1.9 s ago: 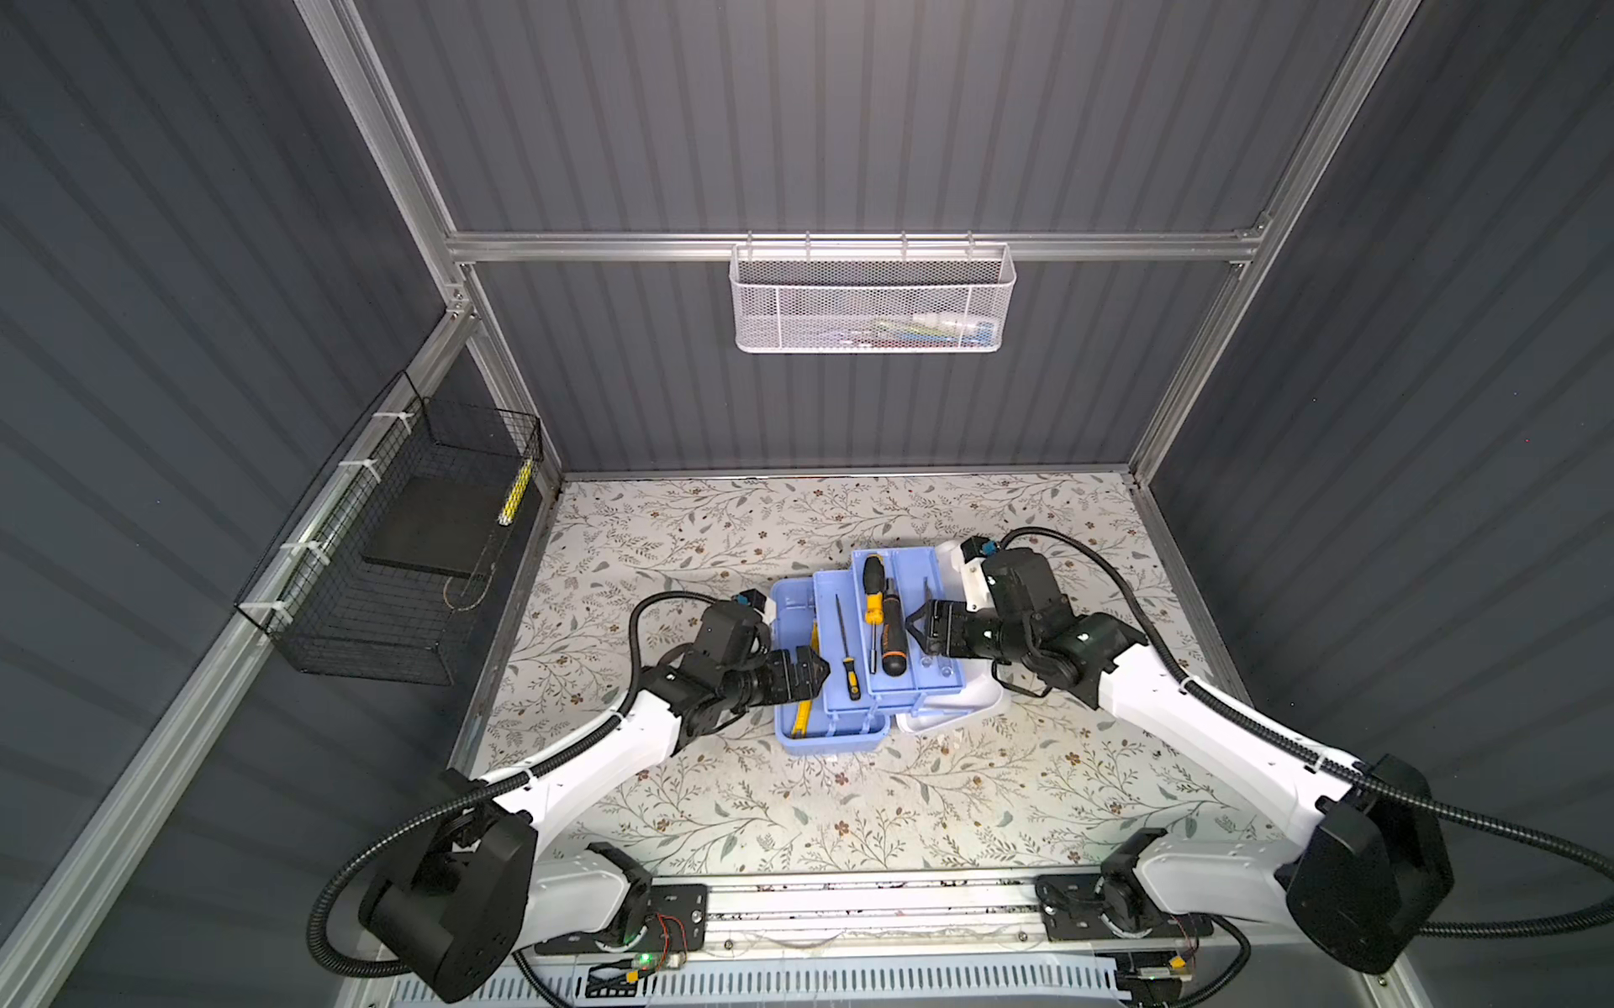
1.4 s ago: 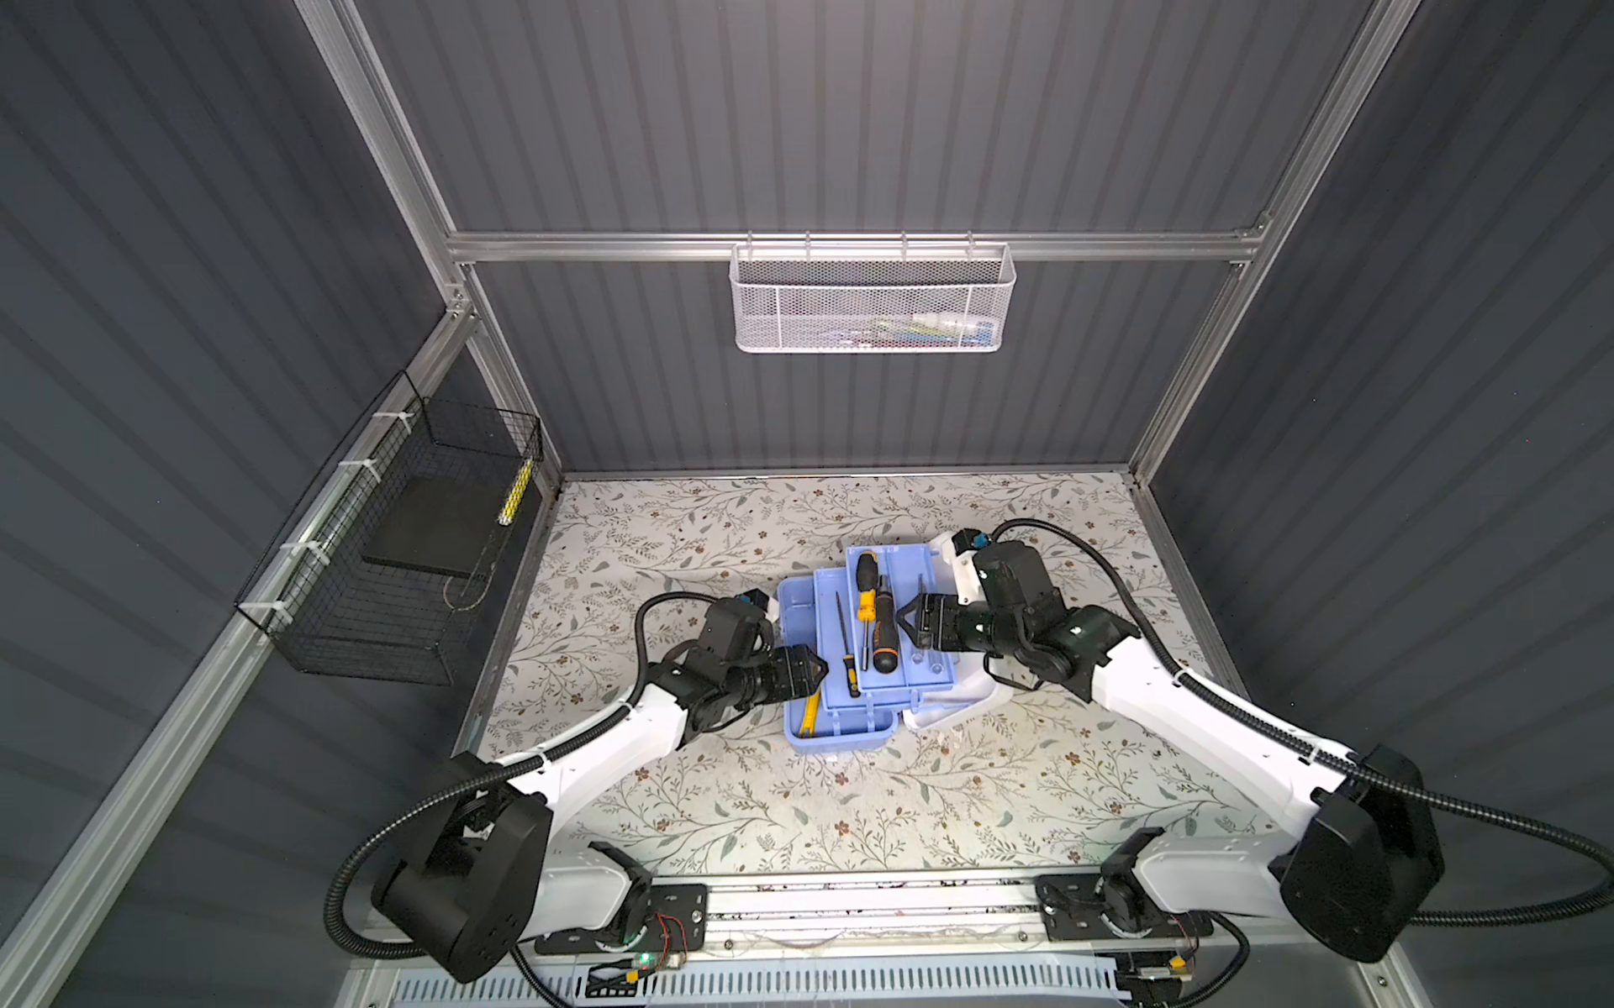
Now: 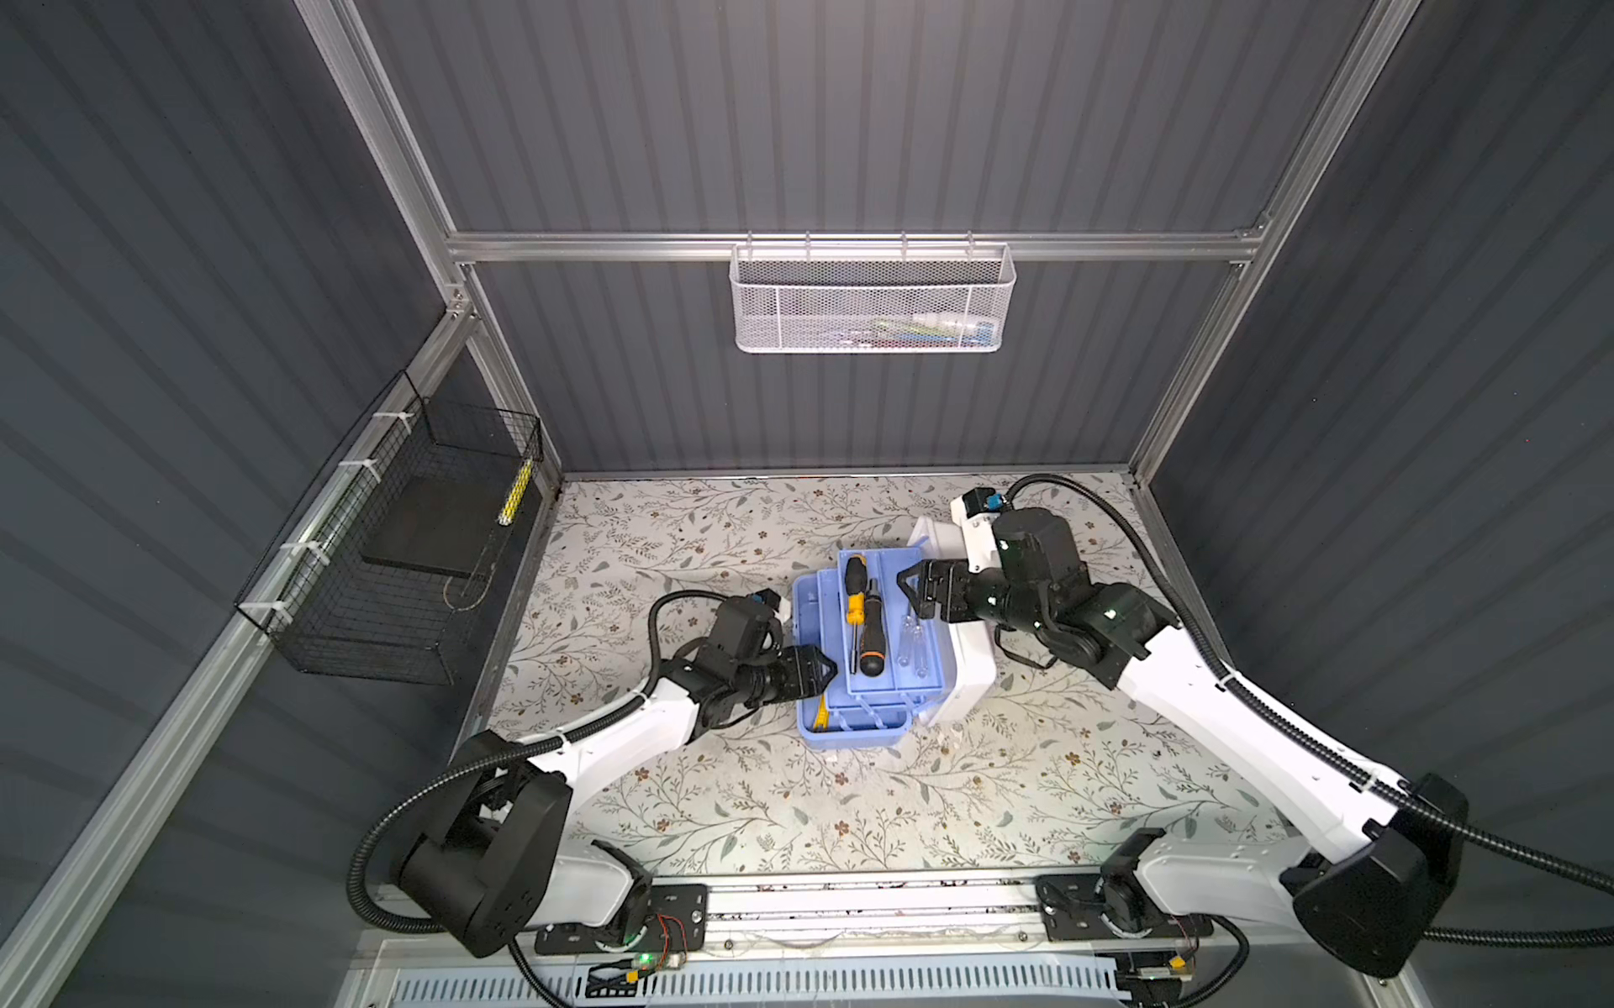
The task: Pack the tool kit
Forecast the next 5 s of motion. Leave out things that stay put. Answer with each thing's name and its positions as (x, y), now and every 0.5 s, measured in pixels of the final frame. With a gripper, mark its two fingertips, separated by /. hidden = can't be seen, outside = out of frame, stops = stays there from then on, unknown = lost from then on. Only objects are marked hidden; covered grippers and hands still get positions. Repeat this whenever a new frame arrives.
blue toolbox with white lid: (890, 640) (888, 638) (872, 642) (857, 651) (871, 651) (897, 646) stops
robot's left gripper: (799, 678)/(836, 671) (800, 680)/(837, 673) (790, 680)/(829, 673) (741, 680)/(795, 669) (778, 674)/(825, 667) (840, 688)/(882, 690) (821, 672)/(869, 678) (788, 686)/(843, 700) (791, 701)/(844, 719) (803, 703)/(855, 722) (808, 699)/(860, 719)
robot's right gripper: (899, 576)/(949, 572) (925, 593)/(982, 587) (910, 603)/(953, 600) (896, 605)/(940, 600) (911, 628)/(956, 626) (921, 621)/(968, 620) (896, 598)/(939, 594) (858, 624)/(894, 618) (848, 634)/(885, 628) (849, 632)/(893, 625) (860, 621)/(906, 615)

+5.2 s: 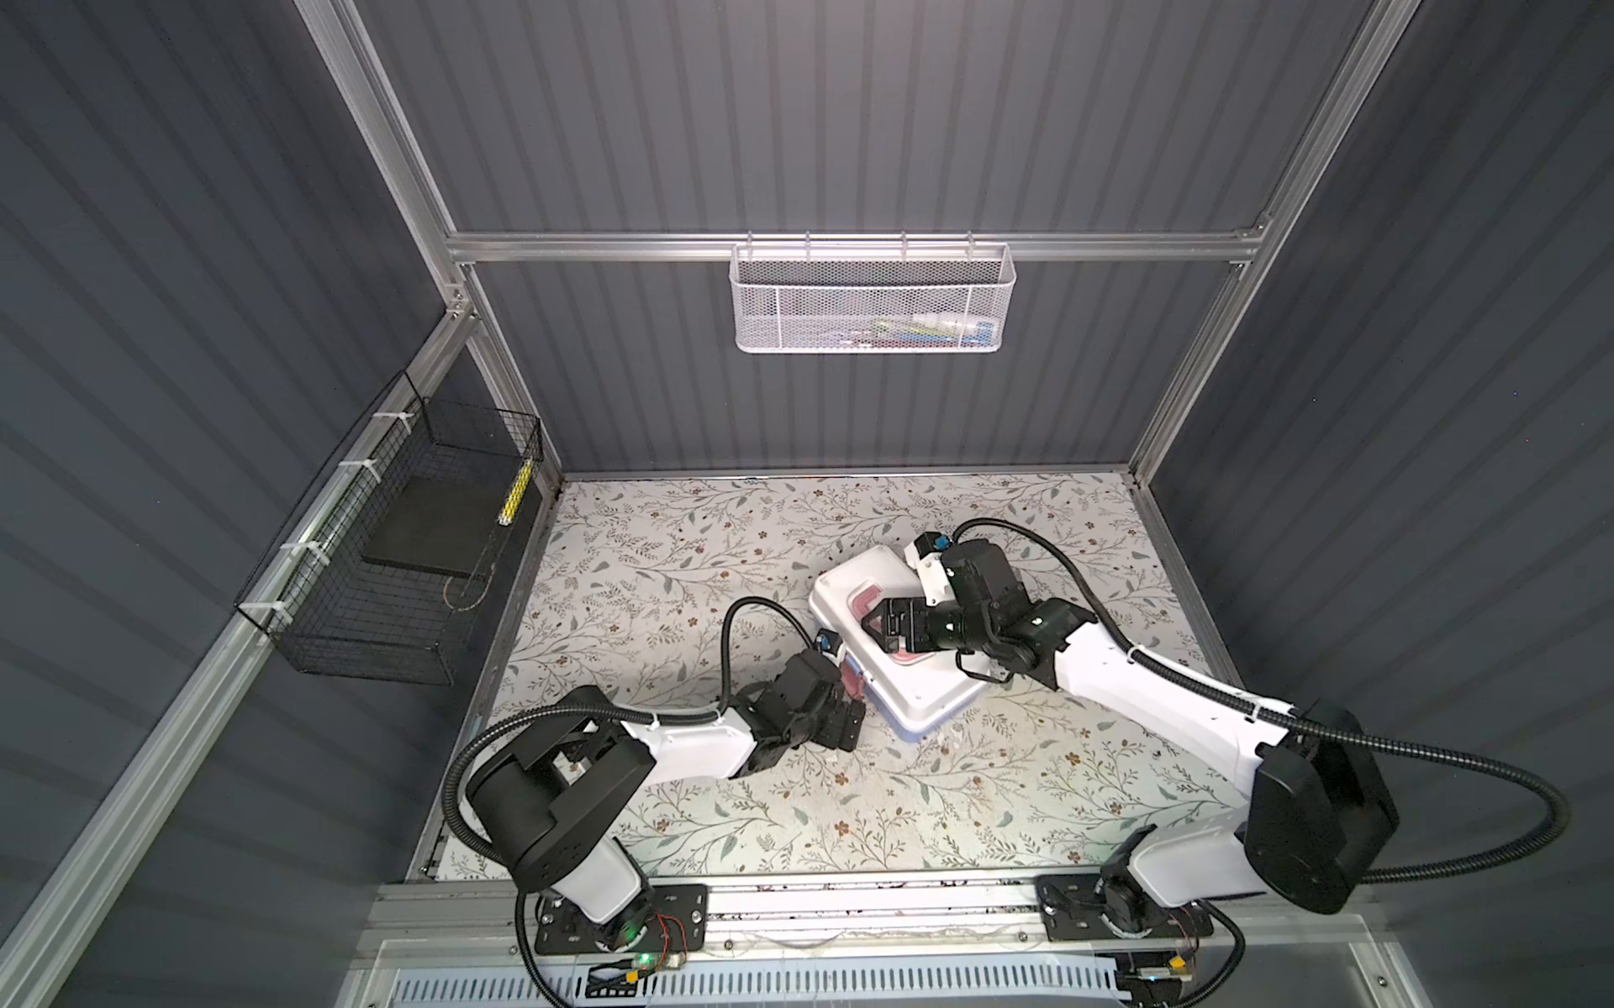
robot's left gripper: (812, 694)/(864, 714) (815, 683)/(868, 703) (798, 680)/(851, 699) (791, 671)/(846, 688) (786, 661)/(843, 677) (788, 656)/(846, 670) (786, 650)/(848, 663) (776, 681)/(834, 702) (801, 674)/(847, 693) (800, 654)/(847, 671) (797, 651)/(847, 669)

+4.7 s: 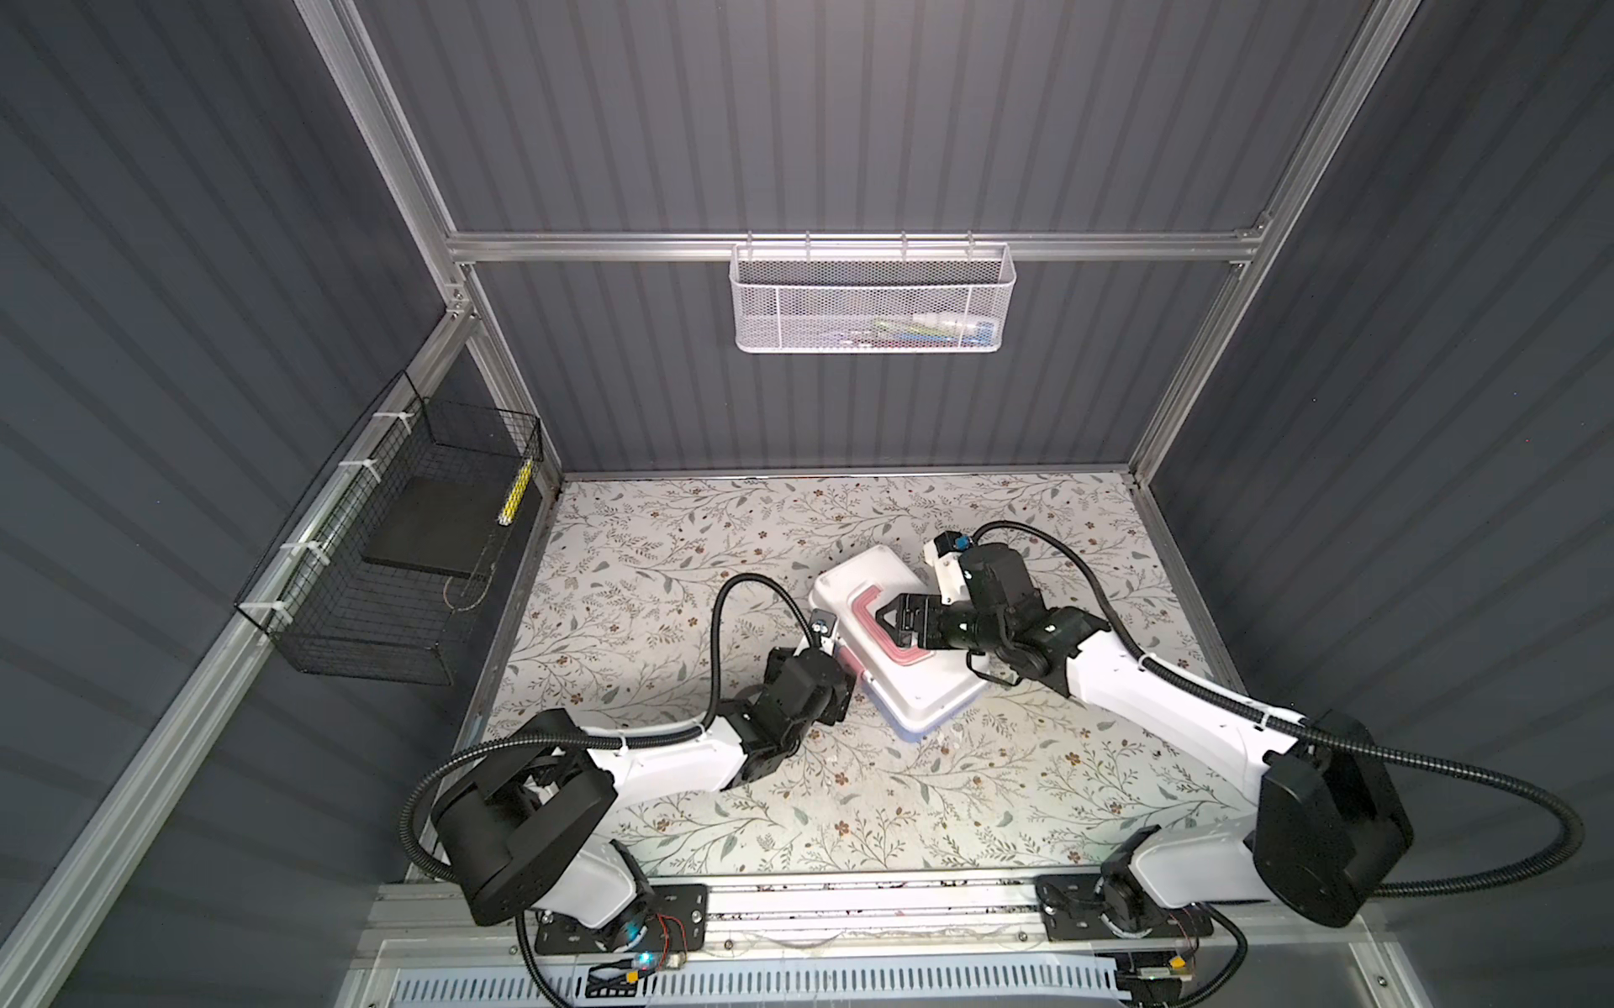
robot's left gripper: (799, 653)/(847, 670) (792, 651)/(846, 670) (787, 683)/(836, 706) (814, 693)/(855, 725) (827, 679)/(858, 709) (836, 672)/(861, 699) (842, 665)/(866, 690) stops

